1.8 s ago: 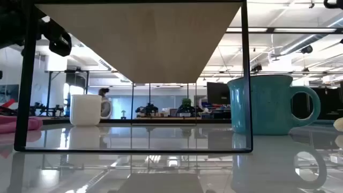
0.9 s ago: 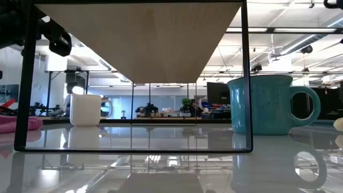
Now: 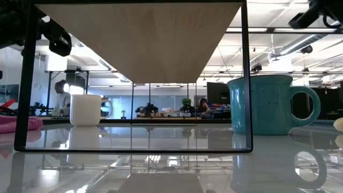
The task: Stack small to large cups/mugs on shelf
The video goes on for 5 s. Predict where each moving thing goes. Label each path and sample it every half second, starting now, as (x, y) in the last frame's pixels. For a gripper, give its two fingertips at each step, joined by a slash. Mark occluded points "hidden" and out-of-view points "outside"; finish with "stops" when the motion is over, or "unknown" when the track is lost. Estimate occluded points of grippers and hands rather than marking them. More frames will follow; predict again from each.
robot's left gripper: (81, 5)/outside outside outside (95, 21)/(98, 19) (91, 33)/(93, 34) (83, 14)/(83, 8) outside outside outside outside outside
robot's right gripper: outside outside outside (252, 16)/(252, 16) (245, 20)/(245, 20) (240, 13)/(240, 13) (212, 21)/(215, 27) (225, 42)/(232, 50) (228, 51)/(236, 59) (228, 54)/(236, 61) (229, 54)/(236, 62)

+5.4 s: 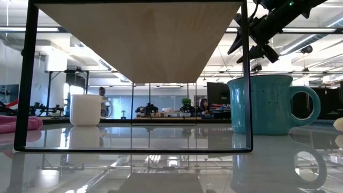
robot's left gripper: outside outside outside outside (142, 20)/(142, 20) (158, 31)/(158, 31) (160, 29)/(160, 29) (161, 30)/(161, 30) (162, 33)/(164, 31) (139, 5)/(141, 2) (122, 6)/(123, 1)
robot's right gripper: (229, 54)/(236, 62) (229, 55)/(237, 62) (229, 55)/(237, 63) (232, 58)/(240, 65) (225, 53)/(233, 62) (203, 47)/(203, 48) (183, 46)/(183, 46) (178, 48)/(178, 48) (176, 52)/(176, 52) (186, 44)/(186, 44) (247, 61)/(252, 68)

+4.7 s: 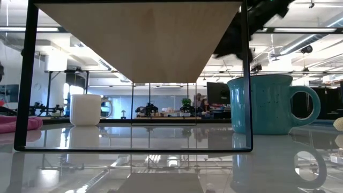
teal speckled mug: (271, 105) (271, 105) (271, 105) (271, 105) (271, 105) (273, 105) (245, 27) hidden hidden hidden hidden
robot's left gripper: outside (114, 10)/(116, 5) (105, 10)/(106, 5) (105, 12)/(107, 8) (106, 14)/(106, 10) (104, 16)/(105, 13) (102, 19)/(103, 16) (99, 22)/(100, 18) (93, 22)/(94, 18) (89, 24)/(90, 21) (90, 26)/(91, 23)
robot's right gripper: (214, 54)/(215, 57) (256, 66)/(262, 72) (262, 88)/(267, 92) (284, 72)/(301, 77) (276, 91)/(296, 94) (283, 97)/(284, 97) (256, 29)/(256, 29) (198, 21)/(198, 22) (178, 32)/(178, 32) (178, 34)/(179, 35) (177, 33)/(180, 35)

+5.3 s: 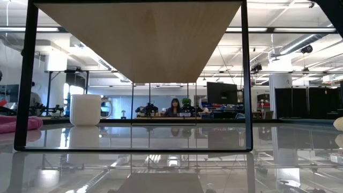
white mug: (89, 110) (89, 110) (89, 110) (89, 110) (85, 109) (77, 85) (71, 27) hidden hidden hidden hidden
robot's left gripper: (90, 26)/(91, 24) (88, 53)/(88, 53) (98, 71)/(97, 71) (94, 88)/(93, 87) (90, 95)/(90, 95) (85, 77)/(85, 77) (82, 9)/(82, 9) outside outside outside outside
robot's right gripper: (173, 27)/(181, 32) outside outside outside outside outside outside outside outside outside outside

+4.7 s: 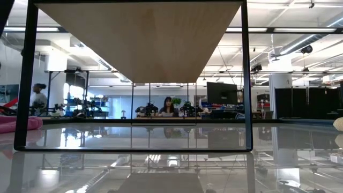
robot's left gripper: outside outside outside outside outside outside outside outside (84, 26)/(82, 22) (93, 49)/(93, 46) (93, 56)/(93, 53)
robot's right gripper: outside outside outside outside outside outside outside outside/(247, 5) outside/(266, 15) (287, 5)/(272, 20) (262, 51)/(258, 61)

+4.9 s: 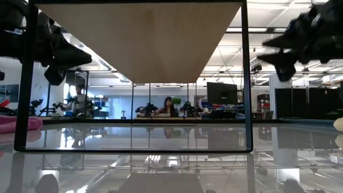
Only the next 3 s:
robot's left gripper: (93, 54)/(93, 51) (94, 60)/(94, 57) (95, 62)/(95, 59) stops

